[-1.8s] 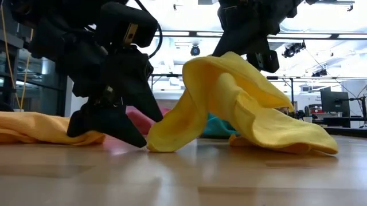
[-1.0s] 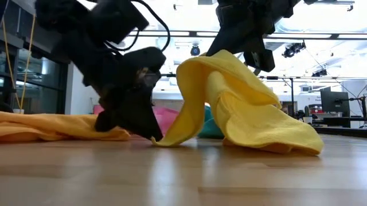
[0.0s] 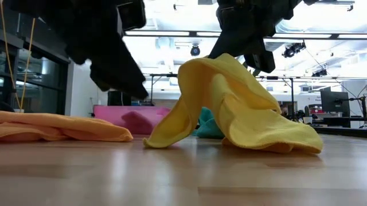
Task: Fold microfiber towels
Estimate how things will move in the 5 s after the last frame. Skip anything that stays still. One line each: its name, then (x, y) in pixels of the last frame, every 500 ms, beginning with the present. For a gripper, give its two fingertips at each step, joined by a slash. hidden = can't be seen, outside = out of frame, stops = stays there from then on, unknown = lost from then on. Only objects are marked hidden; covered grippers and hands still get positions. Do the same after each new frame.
yellow microfiber towel: (237, 110) (239, 112) (239, 112) (234, 108) (231, 115) (227, 123) (225, 126) (211, 123) (197, 121) stops
robot's left gripper: (145, 80)/(141, 63) (161, 112)/(155, 115) (159, 127)/(151, 131) (135, 129)/(135, 129) (119, 48)/(119, 48) (117, 52)/(117, 52) (141, 50)/(141, 50) (151, 45)/(151, 45) stops
robot's right gripper: (211, 62)/(211, 62) (214, 64)/(214, 64) (215, 64)/(215, 65) (215, 64)/(215, 64) (252, 75)/(254, 80) (228, 66)/(229, 86) (246, 109)/(242, 111) (205, 111)/(207, 112) (199, 68)/(201, 70) (217, 96)/(217, 105) (194, 125)/(200, 131)

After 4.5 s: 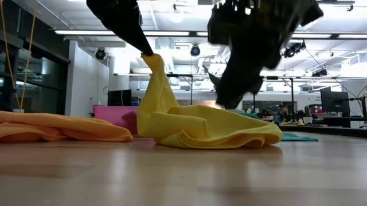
yellow microfiber towel: (197, 121) (197, 121) (199, 122) (215, 70) (203, 43) (195, 49) (189, 61) (183, 96) (179, 146) (178, 156) (178, 156)
robot's left gripper: (152, 44)/(152, 44) (152, 44)/(152, 44) (153, 44)/(153, 44) (141, 0)/(141, 0) outside outside outside outside outside outside outside
robot's right gripper: (217, 96)/(217, 105) (194, 125)/(200, 131) (199, 129)/(201, 131) outside outside outside outside outside stops

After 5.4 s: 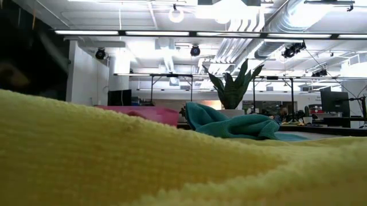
yellow microfiber towel: (178, 156) (178, 156) (178, 156) (179, 149) (188, 113) (214, 137) (239, 146) (256, 145) (260, 143) stops
robot's left gripper: outside outside outside outside outside (150, 36)/(150, 36) (162, 76)/(162, 76) (181, 84)/(181, 84) (170, 87)/(170, 87) (164, 78)/(164, 78) (156, 88)/(156, 88)

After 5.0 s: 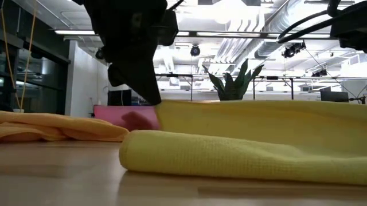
yellow microfiber towel: (261, 143) (261, 148) stops
robot's left gripper: (156, 88)/(156, 88) (167, 89)/(167, 89) (165, 96)/(168, 93) (180, 54)/(182, 37) (177, 38)/(180, 15) (176, 37)/(179, 13) (175, 37)/(177, 11) (175, 37)/(177, 12) (175, 37)/(177, 12) (175, 37)/(177, 12) (163, 48)/(160, 28)
robot's right gripper: outside outside outside outside outside outside outside outside outside (365, 110)/outside outside

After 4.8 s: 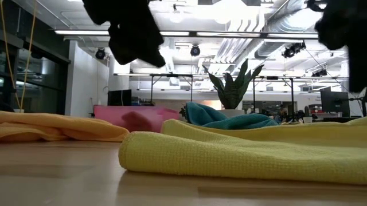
yellow microfiber towel: (262, 150) (262, 150) (262, 149) (262, 149) (262, 149) (262, 149) (227, 156) (235, 153) (227, 154) (216, 155) (206, 156)
teal microfiber towel: (244, 126) (244, 126) (244, 126) (244, 126) (244, 126) (244, 126) (244, 126) (244, 126) (251, 126) (263, 126) (272, 126)
robot's left gripper: (162, 47)/(160, 26) (166, 48)/(163, 28) (149, 66)/(139, 55) (170, 67)/(163, 58) (181, 55)/(182, 42) (201, 125)/(201, 125) (121, 163)/(121, 163) (133, 131)/(133, 131) (113, 132)/(113, 132) (113, 124)/(113, 124) (153, 71)/(153, 71)
robot's right gripper: (355, 93)/outside (346, 128)/(347, 129) (314, 126)/(315, 127) (358, 111)/(358, 111) outside outside (317, 86)/(317, 86) (254, 104)/(254, 104) (255, 144)/(255, 144) (276, 122)/(276, 122) (260, 72)/(260, 72)

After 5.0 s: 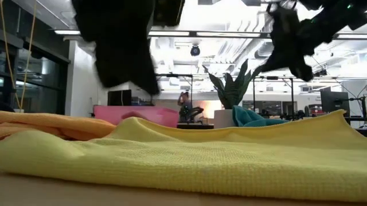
yellow microfiber towel: (206, 156) (206, 156) (206, 156) (206, 156) (203, 156) (200, 157) (196, 156) (196, 151) (206, 128) (217, 118) (224, 127)
robot's left gripper: (153, 71)/(153, 71) outside (1, 23)/(1, 23) (12, 83)/outside (27, 125)/outside (13, 129)/outside outside outside outside (51, 42)/(51, 42) (104, 82)/(104, 82)
robot's right gripper: (260, 72)/(260, 72) (286, 24)/(286, 24) outside outside outside outside outside outside outside outside outside

